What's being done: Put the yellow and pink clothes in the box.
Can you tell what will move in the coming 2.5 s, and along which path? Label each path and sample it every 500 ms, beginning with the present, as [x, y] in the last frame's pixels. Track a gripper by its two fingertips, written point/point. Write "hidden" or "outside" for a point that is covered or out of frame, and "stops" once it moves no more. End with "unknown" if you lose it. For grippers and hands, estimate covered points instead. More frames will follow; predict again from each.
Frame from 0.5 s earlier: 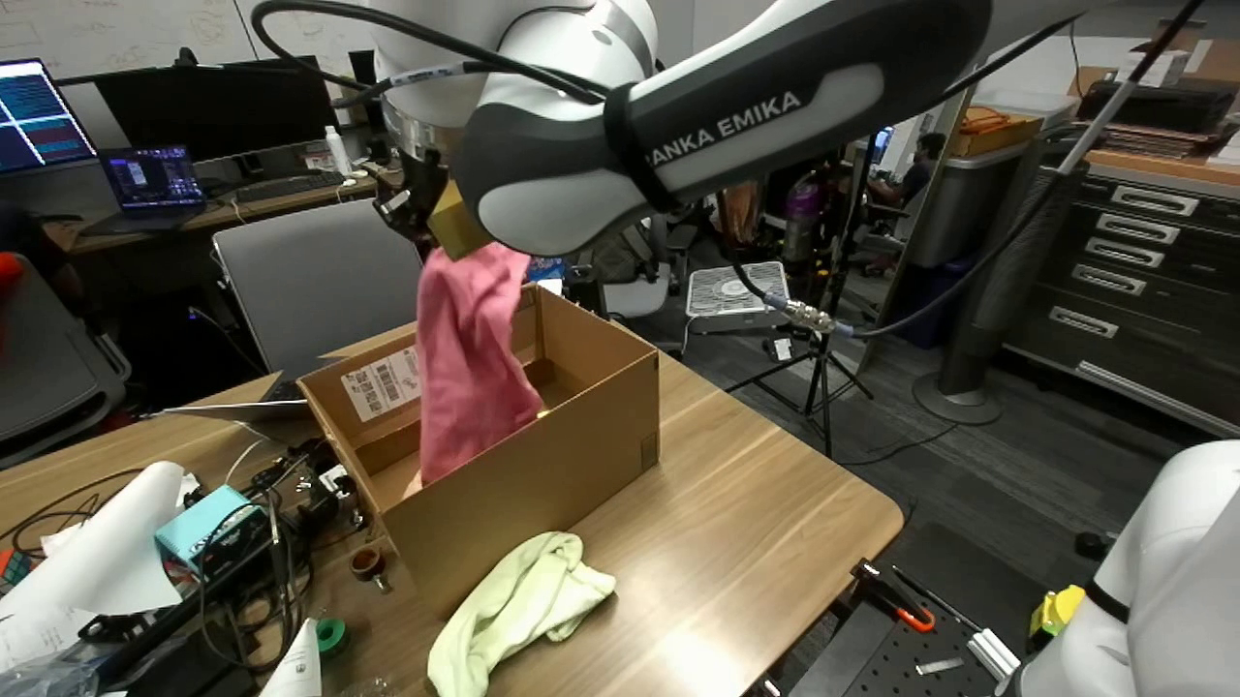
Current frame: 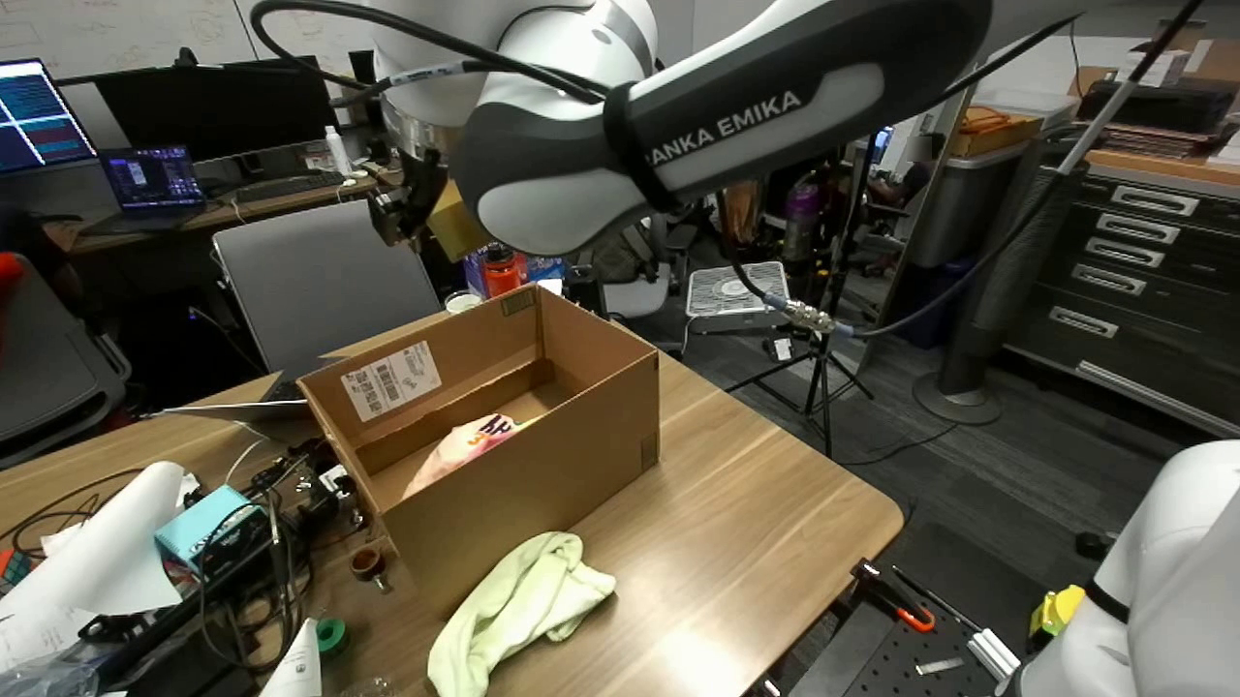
gripper: [479, 210]/[417, 242] [503, 210]/[437, 246] [541, 212]/[479, 253] [575, 219]/[514, 262] [616, 228]/[556, 271] [648, 251]/[588, 293]

